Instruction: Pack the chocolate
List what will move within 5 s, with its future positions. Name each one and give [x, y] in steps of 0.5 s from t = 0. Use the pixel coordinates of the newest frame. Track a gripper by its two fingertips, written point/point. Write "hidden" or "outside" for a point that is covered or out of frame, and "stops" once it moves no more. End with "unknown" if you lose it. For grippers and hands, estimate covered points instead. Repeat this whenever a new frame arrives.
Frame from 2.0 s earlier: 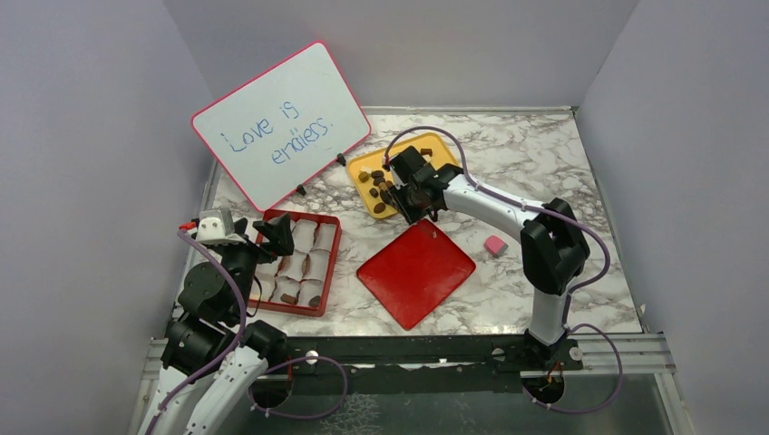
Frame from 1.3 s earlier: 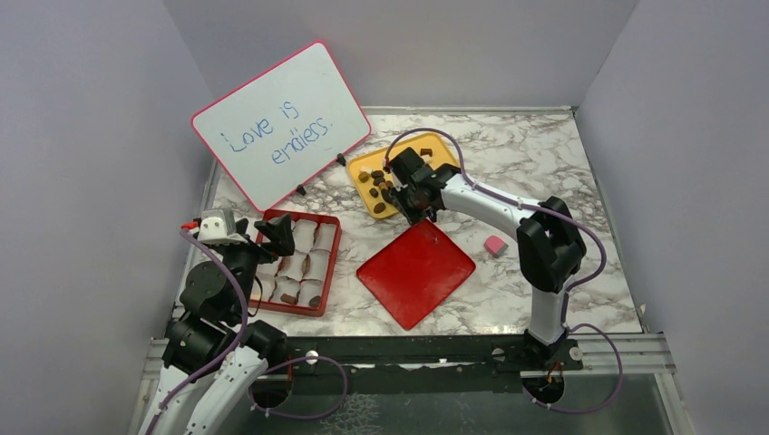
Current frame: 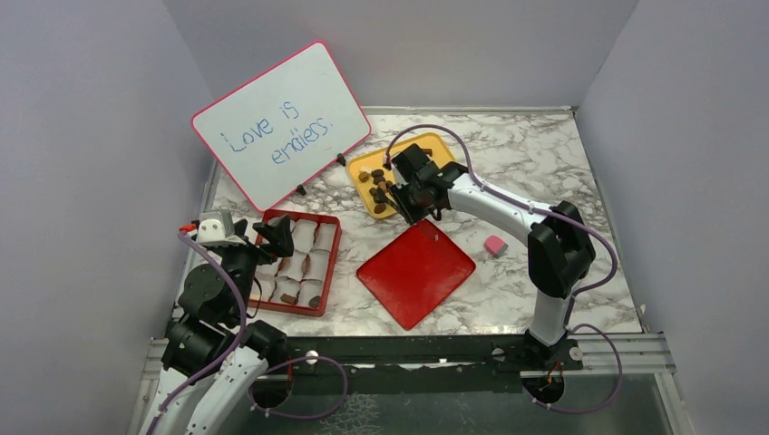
black-tipped metal tongs: [410, 214] [405, 213] [403, 214] [402, 215] [406, 209] [380, 234] [352, 265] [352, 273] [354, 272] [355, 265] [369, 252]
dark round chocolate: [374, 192] [374, 192] [374, 192] [375, 192] [377, 184] [346, 209] [312, 245] [314, 256] [317, 271] stops
robot's left gripper: [246, 219]/[286, 214] [246, 219]/[286, 214] [246, 219]/[286, 214] [245, 219]/[285, 214] [245, 219]/[285, 214] [242, 220]/[282, 215] [220, 226]/[259, 216] [218, 226]/[257, 216] [218, 226]/[257, 216] [218, 226]/[257, 216] [226, 224]/[265, 214]
robot's right gripper: [408, 220]/[416, 214] [403, 222]/[411, 216] [401, 220]/[409, 215] [404, 223]/[409, 220] [406, 216]/[411, 213] [385, 238]/[389, 235] [354, 269]/[357, 264] [357, 278]/[361, 271] [358, 281]/[364, 272] [358, 274]/[364, 266] [373, 254]/[381, 245]

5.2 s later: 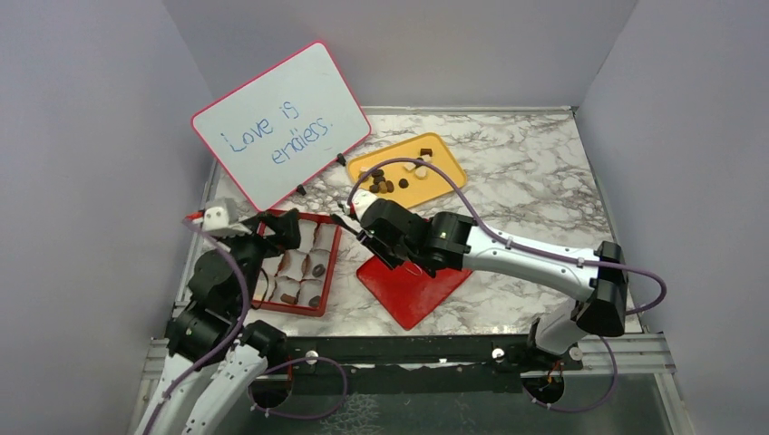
black-tipped metal tongs: [376, 245] [382, 240] [390, 235] [398, 228] [405, 221] [403, 215] [400, 215] [399, 215] stops
brown oval chocolate: hidden hidden hidden hidden [382, 209] [381, 209] [379, 209] [378, 208] [377, 207] [373, 201] [366, 199]
robot's left gripper: [261, 215]/[296, 209] [315, 211]/[346, 207] [316, 218]/[347, 214] [296, 209]/[330, 208] [285, 212]/[321, 210] [284, 212]/[321, 211] [285, 212]/[321, 211] [285, 212]/[322, 211] [285, 212]/[321, 211] [283, 212]/[320, 210] [267, 212]/[304, 208]
robot's right gripper: [380, 252]/[387, 243] [380, 250]/[387, 241] [384, 243]/[391, 235] [393, 232]/[400, 225] [402, 221]/[410, 215] [397, 217]/[404, 211] [398, 217]/[406, 211] [396, 218]/[404, 212] [396, 217]/[402, 212] stops

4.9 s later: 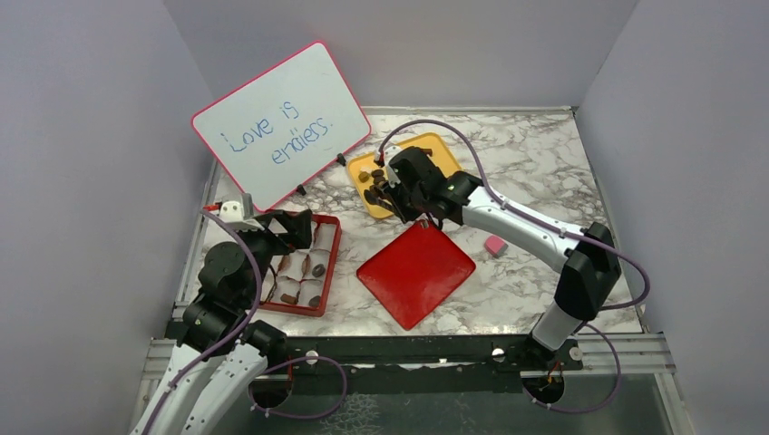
black-tipped metal tongs: [398, 210] [371, 228] [341, 252] [326, 261] [324, 263] [327, 261] [342, 249] [384, 220] [404, 204] stops
brown oval chocolate: [370, 197] [340, 218] [306, 246] [295, 258] stops
robot's left gripper: [271, 212]/[308, 209] [245, 209]/[283, 202] [232, 211]/[269, 202] [224, 211]/[261, 201] [223, 212]/[259, 201] [224, 212]/[261, 201] [233, 214]/[270, 204] [253, 214]/[291, 206] [265, 213]/[304, 209] stops
robot's right gripper: [397, 211]/[402, 207] [374, 232]/[379, 227] [340, 260]/[345, 252] [324, 261]/[328, 254] [327, 267]/[331, 258] [328, 267]/[332, 257] [342, 254]/[347, 244] [386, 217]/[393, 209] [406, 204]/[415, 198] [401, 204]/[409, 198] [398, 207]/[406, 201]

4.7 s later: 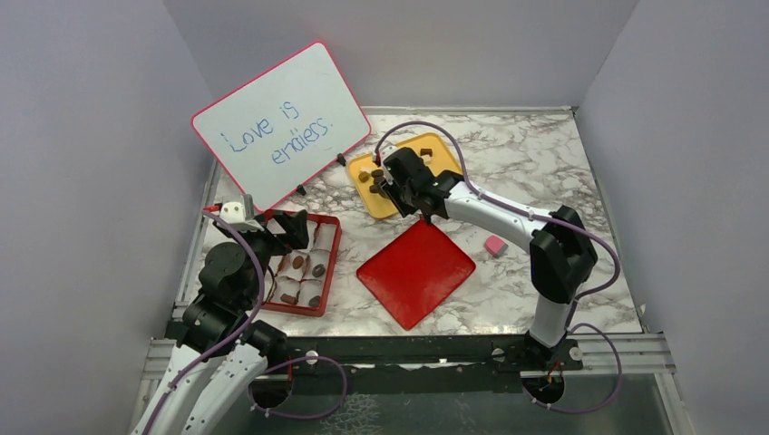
black-tipped metal tongs: [401, 201] [399, 200] [396, 199] [395, 199] [397, 199] [372, 210] [341, 224] [316, 245] [302, 255] [300, 257] [311, 248]
caramel square chocolate: [381, 186] [377, 184] [373, 182] [373, 181] [372, 181] [341, 193] [305, 211] [282, 237] [271, 250] [271, 256] [274, 259]
robot's left gripper: [265, 213]/[304, 210] [265, 212]/[303, 209] [265, 212]/[303, 209] [265, 212]/[303, 209] [264, 212]/[302, 209] [253, 214]/[291, 208] [235, 211]/[274, 202] [220, 213]/[259, 203] stops
robot's right gripper: [400, 205]/[408, 199] [397, 206]/[405, 200] [395, 205]/[402, 199] [396, 203]/[400, 200] [398, 201]/[402, 198] [376, 214]/[380, 210] [340, 226]/[344, 222] [308, 253]/[311, 248] [302, 259]/[305, 254] [301, 262]/[306, 255] [306, 258]/[311, 250]

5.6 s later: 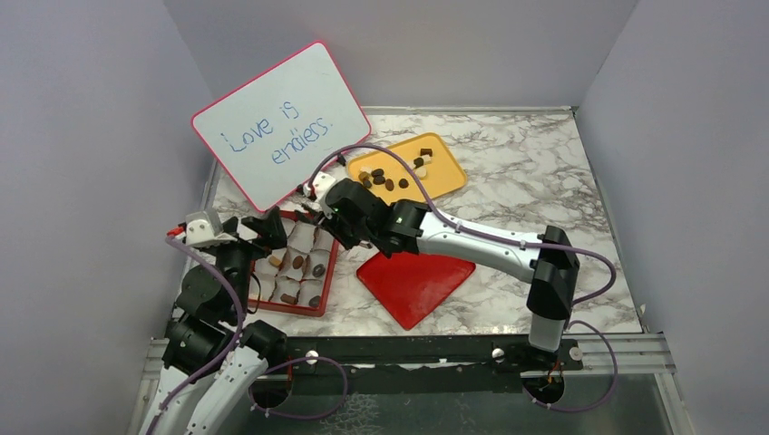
black-tipped metal tongs: [333, 228] [376, 204] [390, 196] [388, 195] [386, 197] [386, 196] [385, 193] [372, 198] [333, 225] [318, 231] [306, 236]
dark brown chocolate: [367, 184] hidden [367, 184] [367, 184] [367, 184] [366, 183] [361, 177] [343, 182] [297, 211] [285, 220] [277, 227]
robot's left gripper: [237, 215]/[276, 206] [258, 211]/[298, 207] [257, 213]/[297, 209] [256, 213]/[295, 210] [256, 213]/[295, 210] [256, 213]/[295, 210] [255, 213]/[295, 210] [245, 215]/[284, 210] [235, 217]/[275, 210] stops
robot's right gripper: [336, 231]/[342, 224] [389, 195]/[396, 189] [387, 197]/[394, 191] [385, 197]/[392, 191] [385, 202]/[392, 196] [386, 200]/[390, 197] [385, 193]/[390, 190] [375, 197]/[379, 194] [336, 227]/[339, 223] [310, 235]/[313, 231] [307, 241]/[310, 237]

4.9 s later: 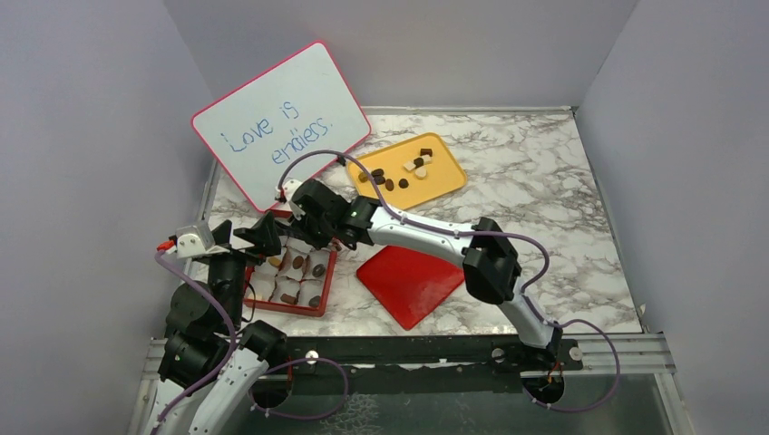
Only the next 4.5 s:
black-tipped metal tongs: [306, 236] [306, 238] [306, 238] [314, 235] [341, 219] [372, 202] [388, 193] [385, 192] stops
robot's left gripper: [230, 219]/[269, 211] [230, 219]/[269, 211] [230, 219]/[269, 211] [230, 219]/[269, 211] [233, 218]/[272, 210] [268, 212]/[306, 210] [279, 212]/[317, 214] stops
robot's right gripper: [307, 241]/[310, 236] [307, 240]/[312, 234] [308, 241]/[313, 234] [315, 241]/[320, 234] [336, 223]/[342, 216] [381, 200]/[388, 195] [386, 196]/[393, 190] [381, 193]/[389, 187] stops

